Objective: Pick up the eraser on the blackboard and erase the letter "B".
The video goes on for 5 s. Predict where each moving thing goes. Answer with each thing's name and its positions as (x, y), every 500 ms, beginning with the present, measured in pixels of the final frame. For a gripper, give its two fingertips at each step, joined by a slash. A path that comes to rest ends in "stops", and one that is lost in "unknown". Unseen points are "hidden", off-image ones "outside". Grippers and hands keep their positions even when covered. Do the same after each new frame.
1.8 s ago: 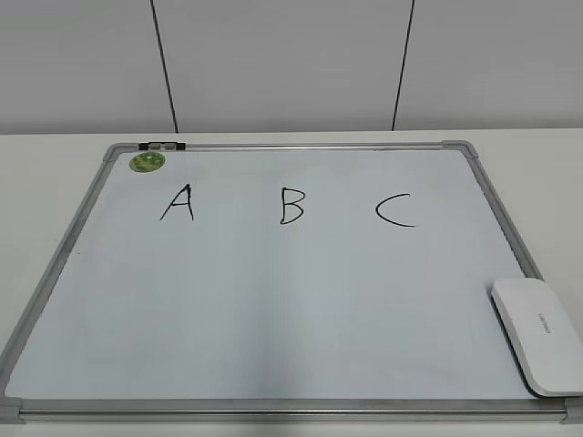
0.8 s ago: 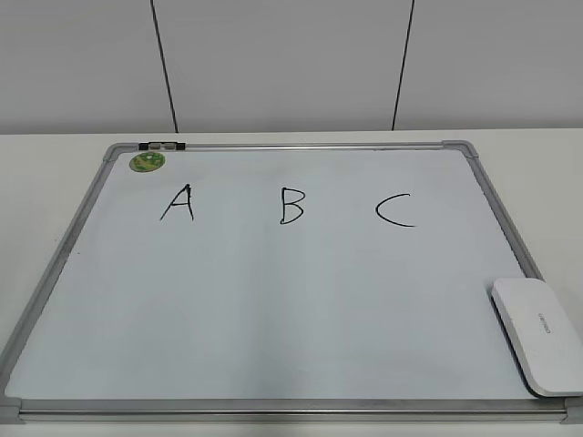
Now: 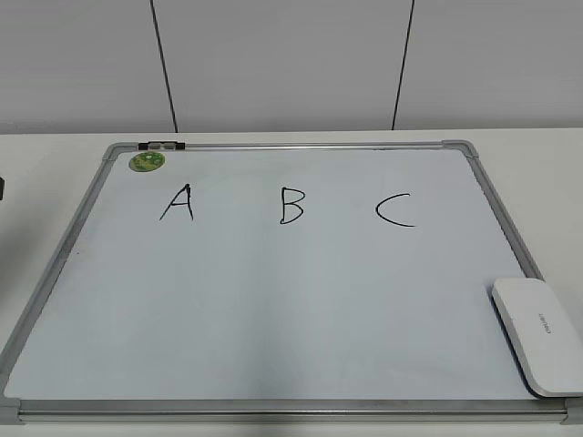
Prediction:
robot's left gripper: outside/(38, 156) (44, 183)/(84, 183) (74, 206)/(102, 208) (87, 214)/(111, 215) (84, 222)/(102, 222) (89, 227)/(106, 226) (93, 231)/(106, 230) (101, 232)/(102, 231) stops

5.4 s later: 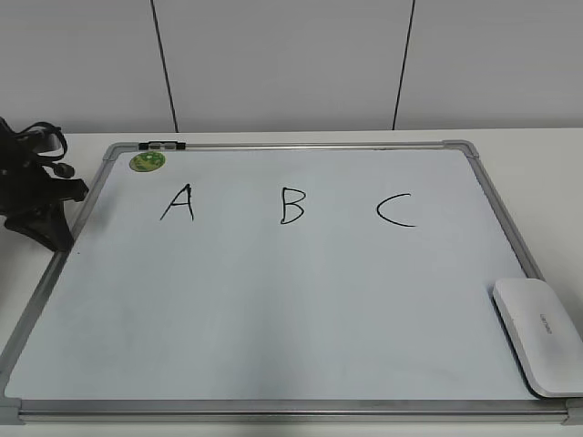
white eraser: (542, 336) (542, 336) (542, 336) (545, 324) (528, 264) (453, 200) (360, 166) (329, 184) (324, 188) (304, 194) (274, 208)
robot's right gripper: outside (532, 333)/outside (512, 330)/(572, 326) (513, 341)/(561, 339) (510, 274)/(557, 269) (416, 185)/(459, 175) (333, 174)/(370, 163) (307, 192)/(339, 181) (301, 195)/(332, 184) (276, 205)/(306, 189) (233, 226)/(263, 204)

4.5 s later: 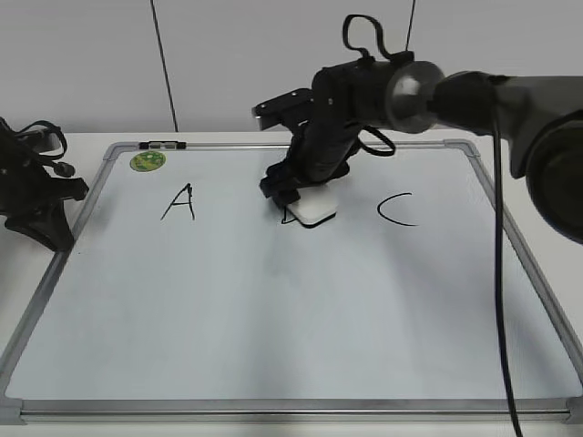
white eraser: (303, 194) (273, 209) (286, 207) (322, 197) (357, 181) (398, 155) (481, 175) (508, 216) (500, 219) (496, 225) (496, 229)
robot's right gripper: (272, 207)/(302, 191) (234, 226)/(263, 204) (273, 209)/(302, 190) (310, 200)/(341, 184) (333, 184)/(365, 168) (373, 163)/(408, 146) (460, 180)/(501, 168) (477, 212)/(520, 207) (465, 224)/(506, 221) (469, 224)/(511, 222) (470, 221)/(520, 218)

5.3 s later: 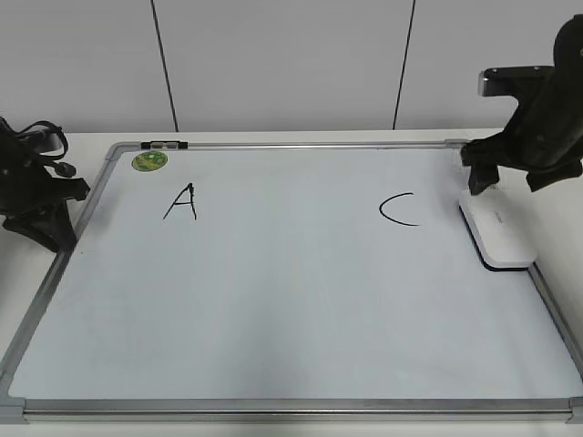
robot's left gripper: (100, 231)/(110, 230) (85, 167)/(112, 164) (38, 58)/(70, 53) outside outside outside outside outside outside outside outside
robot's right gripper: (475, 189)/(526, 185) (510, 122)/(565, 117) (555, 82)/outside outside outside outside outside outside outside outside outside

